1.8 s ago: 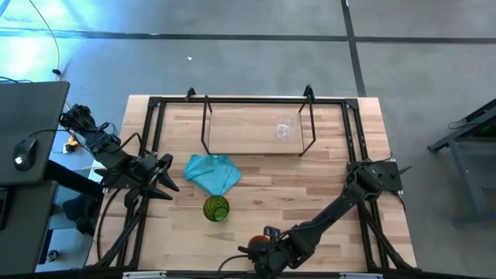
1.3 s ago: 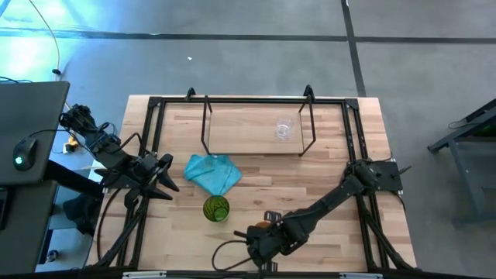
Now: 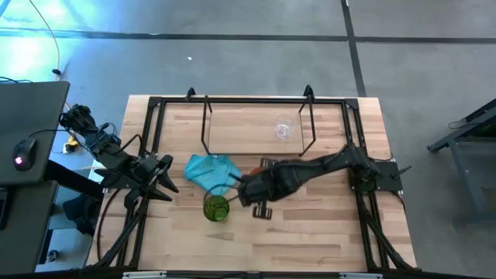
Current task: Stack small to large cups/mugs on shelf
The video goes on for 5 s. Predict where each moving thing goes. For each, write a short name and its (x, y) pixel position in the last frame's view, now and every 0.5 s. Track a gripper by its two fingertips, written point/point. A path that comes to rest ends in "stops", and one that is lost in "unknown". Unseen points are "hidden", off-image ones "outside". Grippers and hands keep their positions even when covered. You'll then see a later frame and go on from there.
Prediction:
robot's right gripper: (257, 190)/(257, 190) (253, 155)/(253, 155) (247, 132)/(247, 132) (247, 133)/(247, 133) (248, 127)/(248, 127) (248, 127)/(248, 127) (248, 129)/(248, 129) (249, 130)/(249, 130) (251, 132)/(251, 130) (251, 133)/(252, 129) (251, 129)/(253, 125)

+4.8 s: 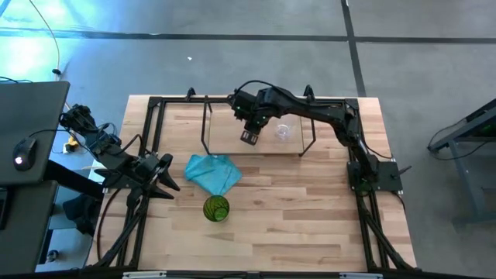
green translucent cup: (216, 208) (216, 208) (216, 208) (216, 208) (216, 208) (216, 208) (216, 208) (214, 208) (217, 195) (222, 162) (222, 141)
robot's left gripper: (180, 191)/(174, 198) (185, 194)/(180, 201) (202, 200)/(201, 208) (209, 195)/(210, 203) (213, 191)/(213, 199) (216, 192)/(215, 200) (215, 195)/(214, 203) (215, 195)/(215, 196) (218, 182)/(218, 182) (221, 151)/(221, 151) (220, 126)/(220, 126)
robot's right gripper: (249, 129)/(251, 124) (257, 138)/(258, 134) (264, 161)/(264, 156) (276, 200)/(275, 193) (282, 225)/(281, 218) (286, 231)/(286, 224) (288, 233)/(289, 226) (289, 234)/(290, 226) (290, 229)/(291, 222) (291, 226)/(292, 219) (289, 223)/(291, 217)

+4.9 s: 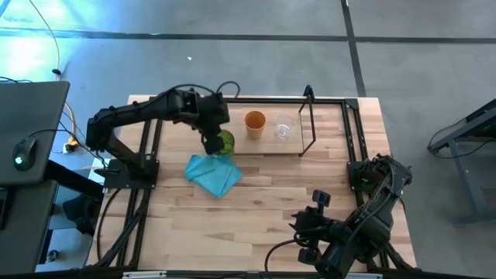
green translucent cup: (222, 144) (222, 127) stops
robot's left gripper: (220, 131)/(220, 131) (217, 114)/(217, 114) (218, 109)/(218, 109) (220, 111)/(220, 111) (222, 109)/(222, 109) (221, 108)/(221, 108) (220, 109)/(220, 110) (222, 108)/(222, 110) (222, 109)/(222, 110) (220, 108)/(222, 112) (223, 98)/(226, 106)

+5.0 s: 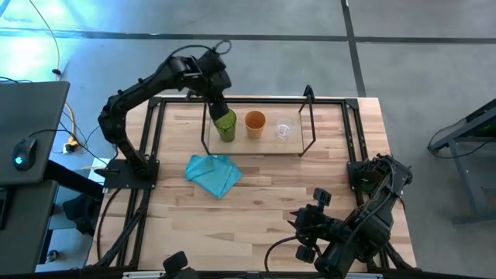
robot's left gripper: (223, 98)/(226, 106) (220, 70)/(223, 81) (190, 64)/(192, 77) (149, 56)/(150, 72) (142, 74)/(138, 90) (160, 86)/(154, 101) (178, 102)/(170, 113) (200, 127)/(194, 140) (197, 154)/(190, 168) (171, 148)/(165, 161) (167, 143)/(163, 156)
robot's right gripper: (288, 221)/(290, 214) (292, 199)/(294, 192) (319, 148)/(322, 141) (345, 119)/(347, 111) (340, 150)/(339, 142) (349, 146)/(347, 139) (345, 150)/(344, 144) (344, 152)/(342, 146) (344, 153)/(342, 147) (342, 146)/(341, 141) (341, 146)/(340, 141)

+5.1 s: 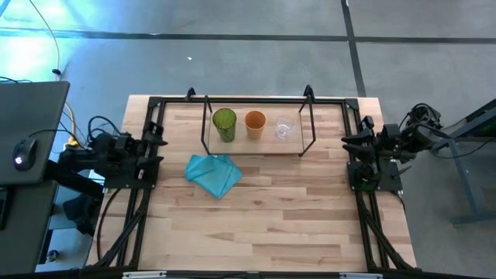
robot's left gripper: (167, 144)/(164, 157) (159, 139)/(156, 152) (181, 146)/(178, 157) (194, 156)/(192, 167) (197, 160)/(195, 170) stops
robot's right gripper: (341, 147)/(340, 141) (341, 147)/(340, 141) (339, 149)/(338, 143) (340, 149)/(339, 143) (340, 149)/(339, 143) (339, 159)/(337, 153) (338, 190)/(334, 185) (341, 200)/(337, 195) (336, 205)/(332, 200) (337, 185)/(337, 183) (334, 196)/(334, 195)

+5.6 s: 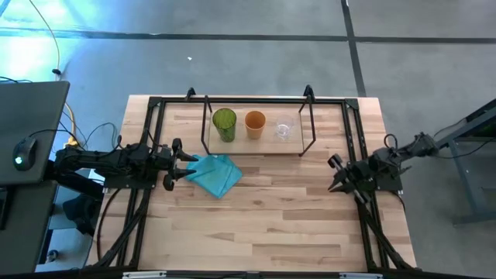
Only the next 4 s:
robot's right gripper: (330, 191)/(329, 190) (325, 182)/(325, 181) (315, 166)/(314, 165) (312, 166)/(312, 165) (312, 167)/(312, 166) (312, 163)/(311, 163) (311, 160)/(311, 159) (312, 165)/(312, 164) (312, 165)/(312, 164)

